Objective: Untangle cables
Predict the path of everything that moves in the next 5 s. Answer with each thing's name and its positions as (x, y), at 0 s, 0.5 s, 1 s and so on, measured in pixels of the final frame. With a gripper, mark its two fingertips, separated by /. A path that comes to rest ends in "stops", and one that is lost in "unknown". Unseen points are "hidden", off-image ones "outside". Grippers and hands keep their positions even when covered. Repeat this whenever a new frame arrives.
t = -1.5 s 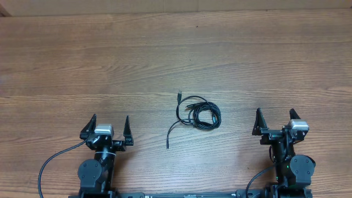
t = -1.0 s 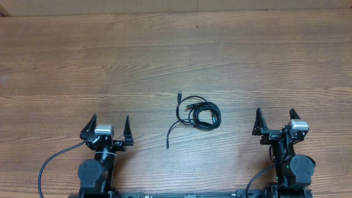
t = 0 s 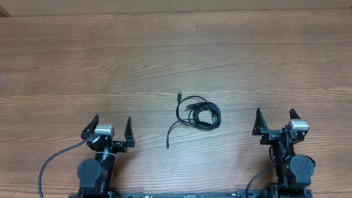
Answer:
robot's left gripper: (99, 116)/(129, 118) (96, 117)/(127, 119) (97, 117)/(127, 119) (104, 111)/(133, 114) (124, 109)/(149, 114) (128, 112)/(151, 115) (128, 112)/(151, 115) (128, 112)/(151, 115) (130, 109)/(153, 113) (146, 104)/(171, 110) (148, 110)/(173, 114)

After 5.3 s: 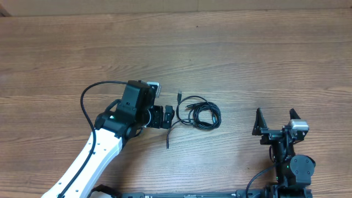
black tangled cable bundle: (200, 115) (200, 115) (200, 115) (200, 115) (200, 115) (189, 108) (175, 99) (163, 91) (161, 95) (161, 99) (164, 107)
robot's left gripper: (148, 110)/(173, 114) (152, 95)/(177, 99) (184, 97)/(200, 112) (193, 91)/(203, 105) (190, 86)/(201, 105) (184, 95)/(193, 107) (164, 91)/(164, 92) (156, 83)/(157, 83) (154, 89)/(154, 89) (152, 95)/(153, 95) (153, 101)/(154, 101)

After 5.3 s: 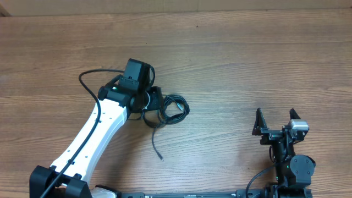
black tangled cable bundle: (169, 113) (169, 113) (169, 113) (169, 113) (169, 113) (169, 109) (171, 114) (171, 114) (171, 114) (169, 117) (182, 111)
robot's left gripper: (148, 104)/(164, 101) (146, 86)/(169, 93) (152, 91)/(167, 107) (151, 80)/(162, 97) (155, 91)/(158, 95) (152, 83)/(152, 83) (131, 101)/(154, 95) (158, 107)/(173, 113) (165, 124)/(177, 133) (165, 134)/(165, 134) (178, 112)/(178, 112)

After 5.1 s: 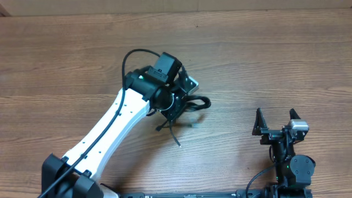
black tangled cable bundle: (185, 109) (186, 108) (188, 99) (191, 96) (192, 96) (190, 96) (189, 97) (190, 100) (196, 109) (197, 111) (197, 114)
robot's left gripper: (180, 110)/(180, 110) (186, 110)/(186, 110) (179, 95)/(179, 95) (185, 94)/(185, 94) (184, 95)/(184, 95) (182, 95)/(182, 95) (182, 96)/(182, 96) (185, 100)/(185, 101) (192, 110)/(192, 110) (194, 112)/(194, 112) (195, 115)/(195, 115)
robot's right gripper: (260, 109)/(290, 110) (249, 113)/(266, 111) (237, 122)/(242, 121) (232, 129)/(231, 131) (239, 121)/(236, 124) (235, 119)/(237, 125) (232, 119)/(236, 128) (230, 122)/(235, 134) stops

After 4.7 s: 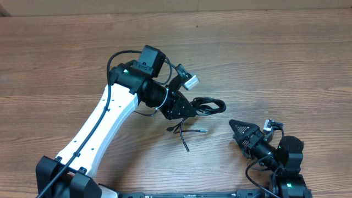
black tangled cable bundle: (198, 112) (196, 114) (192, 115) (188, 115) (185, 115) (185, 115) (186, 115) (188, 113) (193, 111) (198, 108) (193, 105)
robot's left gripper: (195, 114)/(195, 114) (195, 115)/(195, 116) (192, 114)/(192, 115) (186, 114)/(186, 114) (185, 113)/(185, 113) (185, 113)/(185, 113) (186, 110)/(186, 110) (187, 110)/(187, 110) (192, 104)/(192, 104) (193, 104)/(193, 104) (188, 106)/(188, 106)
robot's right gripper: (230, 123)/(235, 134) (230, 123)/(235, 134) (230, 123)/(235, 134) (230, 123)/(235, 134) (231, 122)/(235, 133) (231, 122)/(235, 133) (231, 121)/(236, 133) (236, 117)/(240, 128) (227, 117)/(225, 126) (215, 119)/(214, 127) (219, 113)/(215, 118)

